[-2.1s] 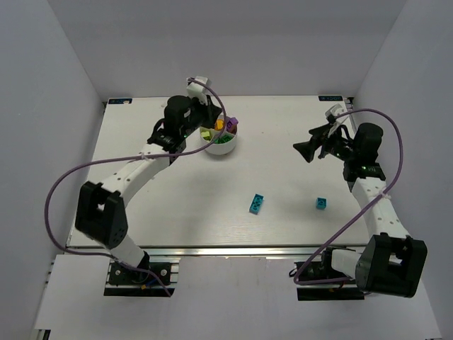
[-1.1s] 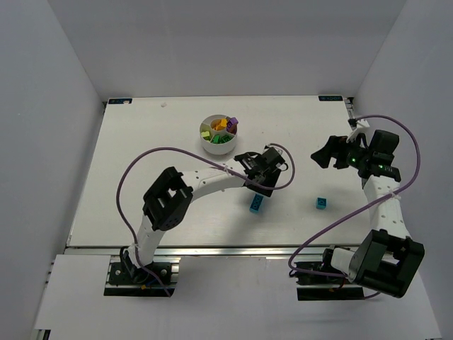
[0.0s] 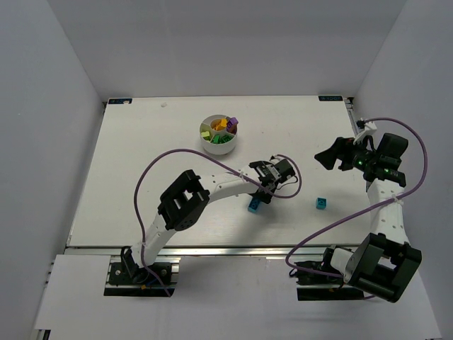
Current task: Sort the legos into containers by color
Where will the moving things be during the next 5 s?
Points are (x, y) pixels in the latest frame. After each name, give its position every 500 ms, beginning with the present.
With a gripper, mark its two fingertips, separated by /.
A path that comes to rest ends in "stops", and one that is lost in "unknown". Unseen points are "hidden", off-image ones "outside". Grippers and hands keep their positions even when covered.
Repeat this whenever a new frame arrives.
long teal lego brick: (255, 203) (213, 128) (203, 116) (207, 112) (211, 119) stops
robot's left gripper: (254, 195)/(262, 199) (217, 121)/(226, 122) (201, 102)/(209, 103) (206, 99)/(213, 100) (210, 107)/(216, 108) (208, 108)/(219, 110) (204, 101)/(204, 101) (180, 141)/(198, 146) (174, 153)/(193, 157) stops
robot's right gripper: (316, 155)/(332, 153) (315, 157)/(331, 154) (314, 157)/(330, 155) (314, 158)/(329, 156) (314, 158)/(329, 156) (314, 158)/(329, 156) (312, 168)/(318, 163) (318, 178)/(332, 173) (313, 193)/(329, 193) (314, 200)/(326, 200) (315, 205)/(324, 205)

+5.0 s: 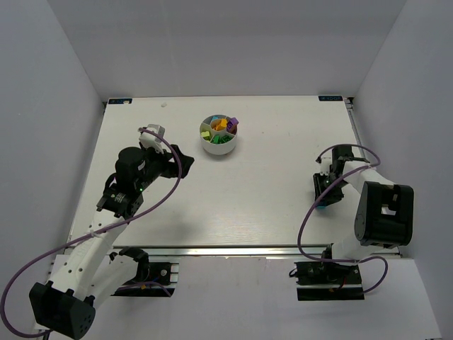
small square teal lego brick: (321, 203) (300, 178) (287, 180) (275, 182) (266, 183) (263, 179) hidden hidden hidden (210, 120) (210, 121)
robot's left gripper: (173, 154)/(193, 158) (209, 163)/(210, 164) (239, 174)/(245, 174) (257, 185)/(267, 185) (261, 186)/(268, 186) (262, 182)/(266, 182) (224, 121)/(230, 122) (198, 112)/(204, 112) (204, 114)/(210, 114) (203, 117)/(214, 119) (199, 107)/(208, 108)
robot's right gripper: (316, 205)/(324, 205) (296, 181)/(301, 176) (270, 189)/(270, 180) (264, 189)/(264, 180) (262, 191)/(263, 181) (262, 196)/(264, 173) (275, 179)/(275, 179) (281, 173)/(281, 173) (281, 174)/(281, 174) (281, 174)/(281, 174) (280, 178)/(285, 171)

